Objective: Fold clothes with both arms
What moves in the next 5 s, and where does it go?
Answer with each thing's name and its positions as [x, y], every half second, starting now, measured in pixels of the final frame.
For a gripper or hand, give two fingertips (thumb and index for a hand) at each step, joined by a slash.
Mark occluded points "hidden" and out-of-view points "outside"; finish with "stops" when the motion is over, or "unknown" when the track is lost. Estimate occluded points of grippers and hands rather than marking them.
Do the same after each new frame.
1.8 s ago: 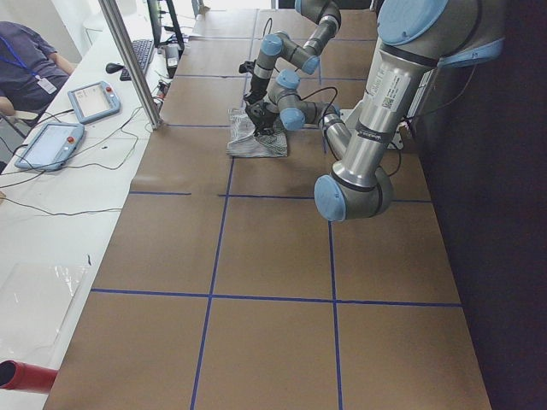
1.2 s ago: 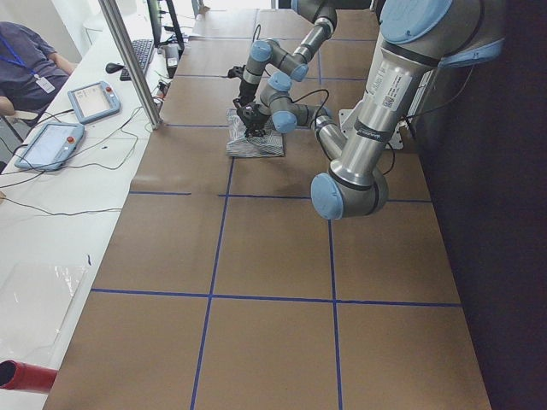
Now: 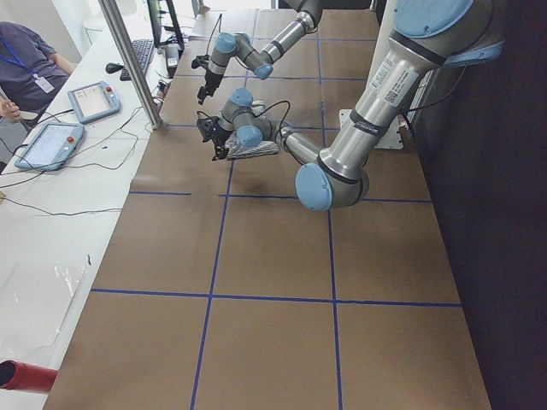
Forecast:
green-handled reacher stick: [12, 109] [12, 105] [11, 100] [12, 98] [12, 100] [12, 102] [12, 101] [12, 97] [12, 94] [11, 91] [11, 88]
human hand on the left: [13, 103]/[19, 109] [14, 102]/[20, 108] [16, 101]/[22, 107] [15, 98]/[22, 104] [14, 95]/[21, 102] [13, 95]/[20, 102] [12, 92]/[19, 99] [10, 86]/[16, 95] [8, 82]/[15, 90] [8, 78]/[15, 85] [8, 74]/[15, 81]
robot's left gripper: [214, 160]/[205, 143] [218, 158]/[210, 141] [211, 158]/[203, 141] [189, 172]/[183, 153] [184, 177]/[179, 158] [184, 178]/[179, 158] [184, 178]/[179, 158] [184, 178]/[179, 158] [184, 171]/[179, 151] [200, 162]/[196, 143] [219, 152]/[215, 137]
robot's right gripper: [202, 106]/[212, 98] [213, 113]/[219, 102] [231, 124]/[235, 110] [234, 124]/[237, 109] [232, 119]/[234, 104] [235, 119]/[235, 103] [236, 120]/[236, 104] [232, 116]/[231, 100] [218, 101]/[215, 85] [207, 87]/[205, 72] [208, 70]/[208, 60]

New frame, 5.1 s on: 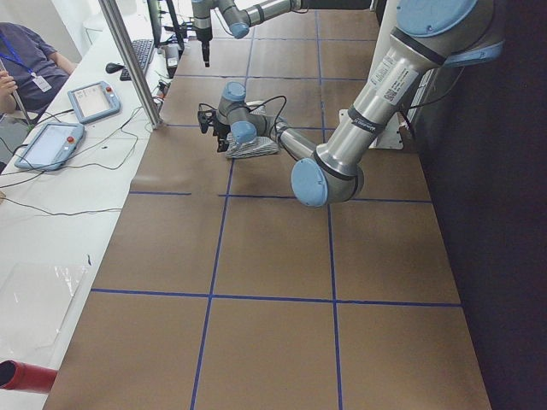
green-handled reacher stick: [11, 87] [11, 85] [11, 84] [12, 85] [12, 84] [10, 77] [7, 69] [5, 62] stops
robot's left gripper: [221, 152]/[217, 138] [226, 153]/[224, 146] [228, 153]/[225, 146] [228, 152]/[226, 146] [228, 153]/[226, 148] [228, 151]/[228, 150] [224, 153]/[224, 153] [219, 156]/[219, 156] [227, 154]/[223, 143] [237, 154]/[231, 140] [236, 154]/[232, 145]

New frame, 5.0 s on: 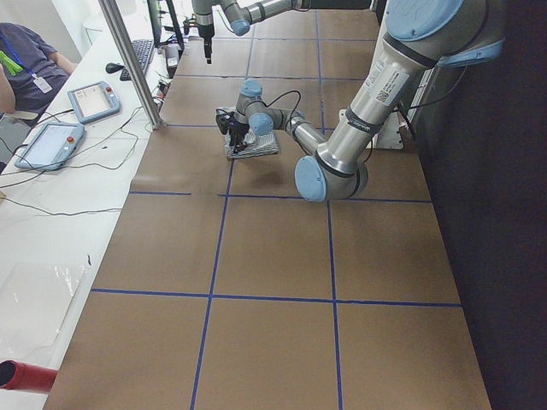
green-handled reacher stick: [8, 62] [12, 64] [9, 66] [6, 70] [2, 76] [2, 73] [3, 69] [4, 66] stops
robot's left gripper: [236, 154]/[232, 145] [235, 153]/[233, 147] [233, 151]/[233, 151] [225, 157]/[225, 156] [222, 160]/[220, 157] [212, 167]/[207, 152] [196, 189]/[199, 170] [187, 241]/[201, 219] [204, 282]/[221, 256] [211, 300]/[227, 272] [217, 296]/[228, 267]
robot's right gripper: [211, 66]/[211, 56] [211, 66]/[212, 56] [211, 66]/[212, 56] [212, 66]/[212, 56] [212, 66]/[213, 56] [217, 55]/[218, 47] [230, 28]/[231, 22] [252, 13]/[251, 8] [277, 2]/outside [277, 5]/[275, 0] [279, 7]/[279, 2]

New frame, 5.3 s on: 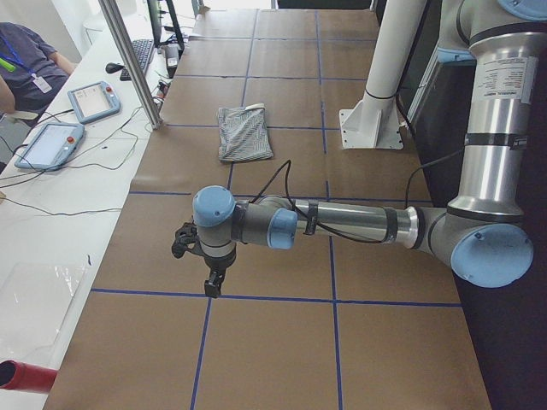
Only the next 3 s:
green-handled reacher stick: [4, 64] [6, 63] [10, 63] [18, 66] [26, 68] [31, 61] [36, 54]
human hand on the left: outside outside outside outside [13, 52]/[22, 61] [25, 52]/[33, 60] [37, 51]/[44, 58]
robot's right gripper: [279, 7]/[279, 2] [279, 7]/[279, 2] [278, 7]/[278, 2] [275, 6]/[275, 0] [271, 5]/outside stops

